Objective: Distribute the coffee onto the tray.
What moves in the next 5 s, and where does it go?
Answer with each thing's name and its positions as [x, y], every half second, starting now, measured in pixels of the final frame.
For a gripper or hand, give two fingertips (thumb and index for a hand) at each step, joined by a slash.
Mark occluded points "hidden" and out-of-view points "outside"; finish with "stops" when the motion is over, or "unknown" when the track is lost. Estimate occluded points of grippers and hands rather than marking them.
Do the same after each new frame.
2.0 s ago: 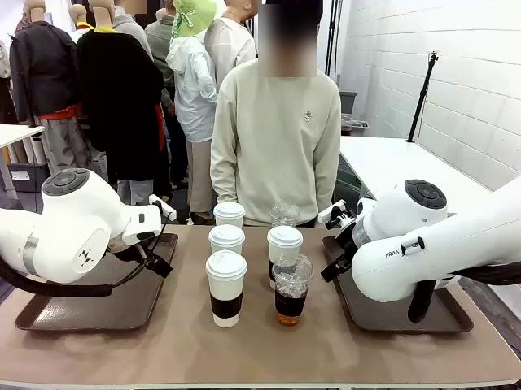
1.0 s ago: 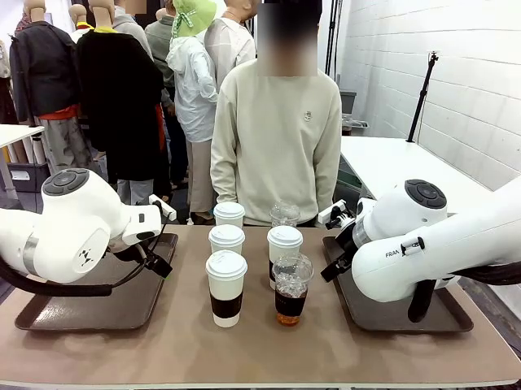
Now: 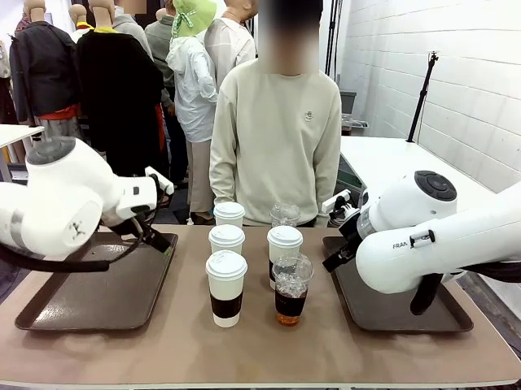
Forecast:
hand on the left: outside outside outside outside outside outside [217, 219]/[210, 224] [227, 214]/[202, 220] [239, 214]/[207, 227] [241, 215]/[214, 225] [240, 210]/[215, 220]
robot's left gripper: [167, 248]/[142, 232] [159, 227]/[134, 209] [151, 226]/[126, 212] [147, 218]/[125, 211] [143, 215]/[121, 211] [146, 215]/[125, 212] stops
robot's right gripper: [351, 251]/[326, 266] [354, 231]/[329, 246] [369, 210]/[344, 220] [374, 214]/[354, 218] [378, 218]/[361, 218] [376, 218]/[359, 217] [377, 217]/[360, 216] [377, 217]/[360, 216] [366, 213]/[354, 222] [352, 225]/[348, 244] [350, 236]/[349, 257]

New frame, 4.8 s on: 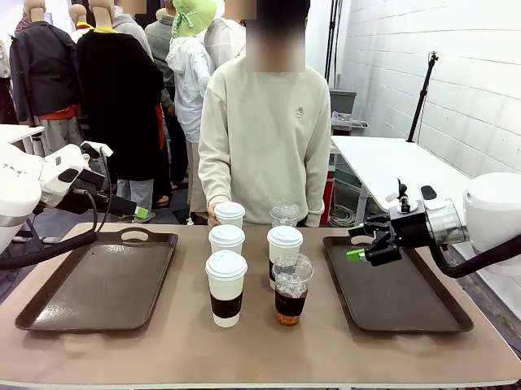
white lidded coffee cup: [229, 231] [226, 220] [224, 208] [214, 200] [194, 197] [162, 193] [124, 200] [100, 221] [83, 242] [78, 248] [76, 249]
hand on the left: [242, 215]/[216, 224] [238, 202]/[214, 213] [235, 188]/[213, 202] [224, 178]/[203, 192] [201, 173]/[180, 186] [171, 168]/[142, 182] [140, 178]/[102, 175] [118, 197]/[79, 196] [101, 216]/[61, 220] [100, 225]/[52, 224] [145, 223]/[105, 220]
robot's right gripper: [349, 234]/[348, 255] [351, 235]/[350, 257] [348, 241]/[348, 264] [328, 269]/[332, 294] [318, 279]/[323, 305] [318, 276]/[324, 302] [315, 281]/[320, 306] [308, 286]/[314, 311] [301, 285]/[306, 310] [297, 284]/[302, 308] [290, 284]/[295, 308]

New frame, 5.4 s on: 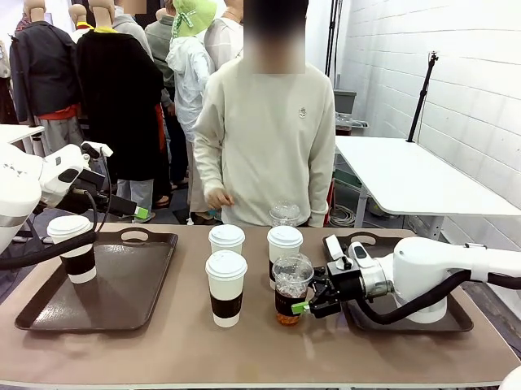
white lidded coffee cup: [226, 258] [226, 258] [226, 258] [226, 258] [226, 258] [226, 258] [226, 258] [226, 258] [226, 258] [225, 249] [224, 232]
clear iced coffee cup: [291, 289] [291, 289] [290, 289] [290, 287] [319, 263] [359, 251] [379, 260] [379, 272] [375, 276] stops
hand on the left: [233, 202]/[228, 204] [223, 227]/[217, 232] outside outside outside [221, 219]/[212, 223] [230, 219]/[208, 228] [243, 227]/[203, 240] [245, 233]/[207, 246] [240, 222]/[210, 237] [236, 202]/[208, 221]
robot's right gripper: [287, 286]/[292, 308] [284, 288]/[289, 306] [284, 287]/[288, 305] [283, 289]/[287, 303] [304, 262]/[309, 275] [356, 251]/[360, 263] [374, 259]/[376, 272] [374, 272]/[376, 286] [368, 276]/[368, 290] [367, 276]/[368, 292] [377, 275]/[378, 292]

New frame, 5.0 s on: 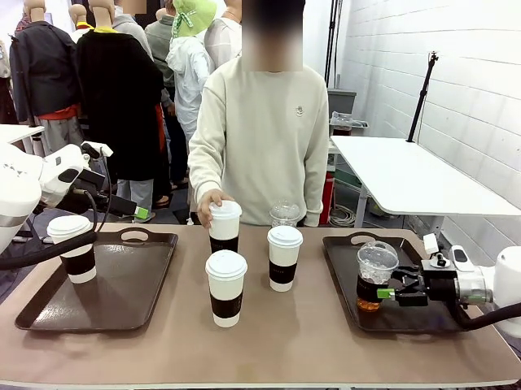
white lidded coffee cup: [224, 232] [188, 214] [156, 212] [127, 219] [98, 227] stops
hand on the left: [236, 202]/[208, 221] [202, 188]/[170, 202] [171, 188]/[139, 198] [142, 198]/[110, 202] [113, 208]/[82, 207] [190, 200]/[175, 200] [222, 209]/[213, 211] [226, 220]/[218, 222] [223, 207]/[216, 210] [228, 223]/[210, 236] [236, 248]/[204, 272]
robot's right gripper: [377, 275]/[378, 292] [396, 272]/[396, 288] [406, 273]/[406, 289] [406, 273]/[406, 288] [409, 264]/[409, 279] [417, 228]/[414, 239] [414, 207]/[410, 216] [392, 194]/[387, 206] [386, 182]/[384, 195] [365, 176]/[366, 189] [357, 178]/[360, 194]

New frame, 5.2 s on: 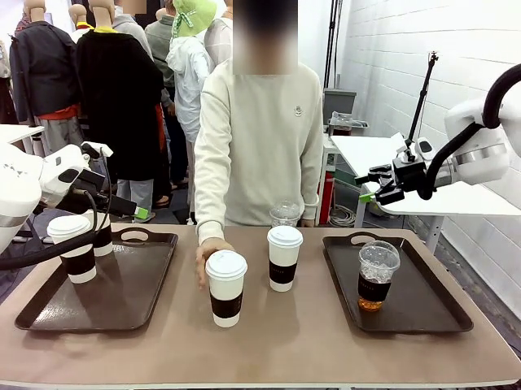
white lidded coffee cup: [226, 288] [228, 275] [214, 236] [173, 235] [127, 246] stops
hand on the left: [239, 258]/[201, 287] [240, 246]/[210, 273] [225, 209]/[198, 231] [188, 214]/[158, 222] [146, 230]/[112, 223] [155, 224]/[122, 206] [231, 211]/[225, 209] [223, 224]/[217, 227] [228, 229]/[220, 236] [255, 226]/[238, 243] [282, 222]/[255, 251]
robot's right gripper: [356, 182]/[360, 198] [357, 181]/[361, 197] [354, 182]/[359, 197] [346, 193]/[352, 207] [340, 198]/[344, 212] [334, 203]/[339, 217] stops

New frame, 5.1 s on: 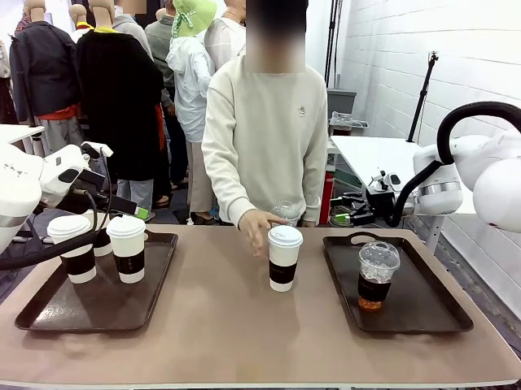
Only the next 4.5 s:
white lidded coffee cup: [284, 258] [284, 258] [285, 247] [270, 222] [224, 210] [174, 216] [143, 223] [139, 227] stops
hand on the left: [287, 222]/[259, 253] [291, 228]/[273, 246] [291, 222]/[283, 234] [268, 196]/[265, 213] [223, 187]/[213, 198] [185, 198]/[159, 196] [159, 210]/[124, 198] [156, 214]/[122, 198] [175, 208]/[142, 199] [234, 210]/[230, 217]
robot's right gripper: [330, 204]/[335, 218] [326, 206]/[331, 220] [342, 202]/[347, 216] [344, 203]/[349, 216] [342, 203]/[347, 217] [327, 208]/[332, 221] [311, 212]/[317, 225] [307, 215]/[312, 228] [307, 215]/[313, 228] [302, 221]/[306, 233]

